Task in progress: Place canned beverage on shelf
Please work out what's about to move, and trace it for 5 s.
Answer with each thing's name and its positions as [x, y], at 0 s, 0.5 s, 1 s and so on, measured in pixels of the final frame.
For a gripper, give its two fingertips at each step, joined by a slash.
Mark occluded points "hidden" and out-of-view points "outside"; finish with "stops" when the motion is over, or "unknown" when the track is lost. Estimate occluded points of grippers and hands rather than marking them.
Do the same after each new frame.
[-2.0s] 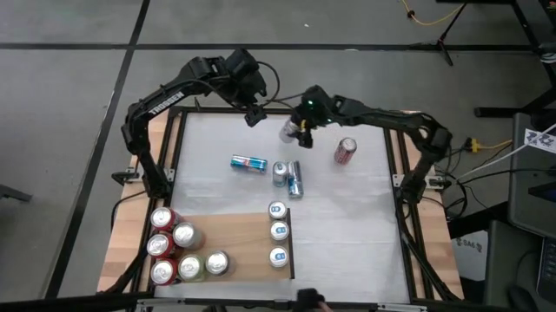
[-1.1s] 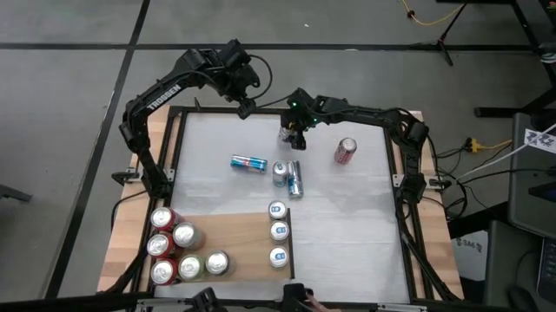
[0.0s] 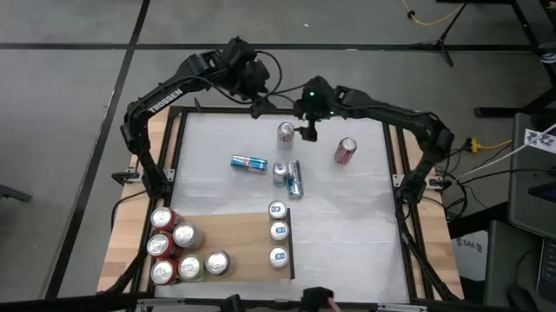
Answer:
robot's left gripper: [269, 93]/[275, 108] [287, 101]/[295, 114] [288, 108]/[298, 120] [287, 112]/[298, 124] [284, 116]/[296, 128] [283, 120]/[295, 132] [281, 129]/[291, 142] [283, 129]/[293, 139] [278, 132]/[292, 137] stops
robot's right gripper: [293, 129]/[294, 109] [321, 127]/[324, 104] [337, 126]/[342, 103] stops

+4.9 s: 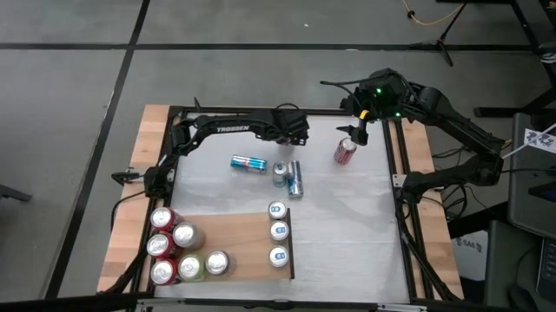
robot's left gripper: [278, 136]/[294, 138] [281, 136]/[297, 139] [282, 137]/[298, 141] [282, 137]/[298, 141] [282, 138]/[299, 143] [282, 139]/[301, 146] [283, 137]/[301, 145] [290, 126]/[305, 139] [299, 124]/[302, 144] [293, 131]/[296, 150] [293, 130]/[296, 149]

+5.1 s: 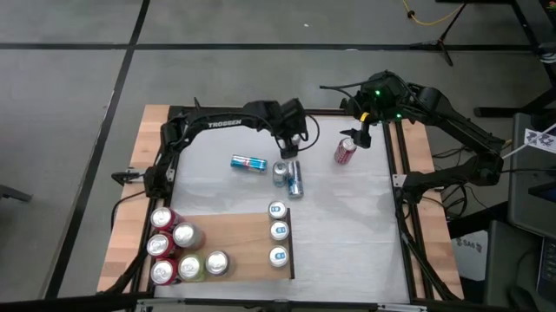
silver soda can with red lettering: [293, 143] [293, 143] [293, 143] [293, 143] [293, 143] [293, 143] [293, 144] [293, 144] [292, 143] [283, 143] [264, 157]
robot's left gripper: [294, 132]/[297, 152] [299, 129]/[302, 150] [298, 127]/[298, 147] [294, 126]/[293, 146] [296, 128]/[293, 148] [295, 131]/[292, 150] [294, 131]/[291, 151] [293, 135]/[293, 150] [291, 135]/[294, 148] [287, 126]/[291, 141] [258, 137]/[264, 155]

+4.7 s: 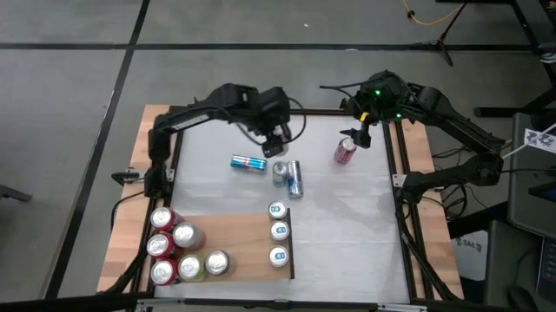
silver soda can with red lettering: [279, 143] [254, 167] [229, 191] [215, 209] [215, 218] [215, 227] [215, 231] stops
robot's left gripper: [275, 126]/[280, 142] [257, 151]/[261, 170] [226, 177]/[231, 196] [209, 200]/[214, 219] [212, 212]/[216, 232] [212, 215]/[216, 236] [212, 215]/[216, 238] stops
robot's right gripper: [340, 132]/[344, 109] [333, 131]/[337, 109] [327, 138]/[330, 116] [305, 167]/[302, 142] [296, 182]/[293, 157] stops

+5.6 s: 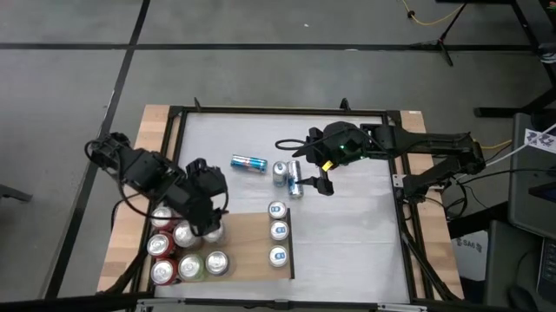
robot's left gripper: [222, 189]/[228, 212] [225, 182]/[229, 205] [221, 192]/[223, 215] [220, 194]/[222, 217] [234, 171]/[237, 192] [258, 136]/[266, 154] [266, 123]/[275, 140] [266, 122]/[276, 138] [262, 127]/[271, 143] [261, 138]/[271, 152] [258, 144]/[268, 156]
robot's right gripper: [296, 183]/[293, 158] [296, 183]/[293, 158] [296, 183]/[293, 158] [296, 182]/[293, 157] [295, 172]/[295, 147] [308, 151]/[309, 128] [311, 146]/[309, 123] [304, 158]/[299, 137] [292, 172]/[287, 152] [309, 170]/[306, 150] [309, 166]/[310, 147]

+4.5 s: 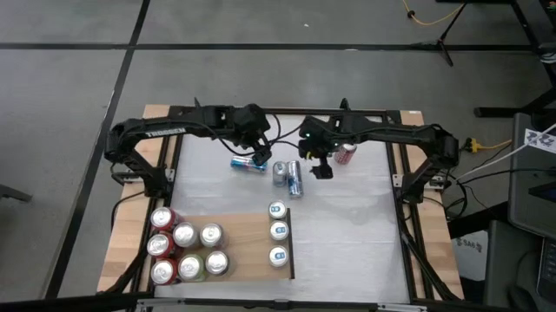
robot's left gripper: [261, 138]/[271, 152] [258, 144]/[268, 156] [263, 147]/[273, 157] [263, 147]/[273, 158] [265, 154]/[275, 165] [265, 160]/[275, 171] [265, 168]/[274, 179] [259, 166]/[267, 178] [276, 154]/[281, 169] [285, 159]/[286, 176] [288, 165]/[287, 182]
robot's right gripper: [309, 170]/[306, 150] [309, 166]/[310, 147] [292, 174]/[291, 153] [288, 174]/[288, 153] [288, 171]/[289, 151] [288, 171]/[290, 151] [287, 168]/[290, 148] [288, 169]/[291, 149] [293, 166]/[296, 145] stops

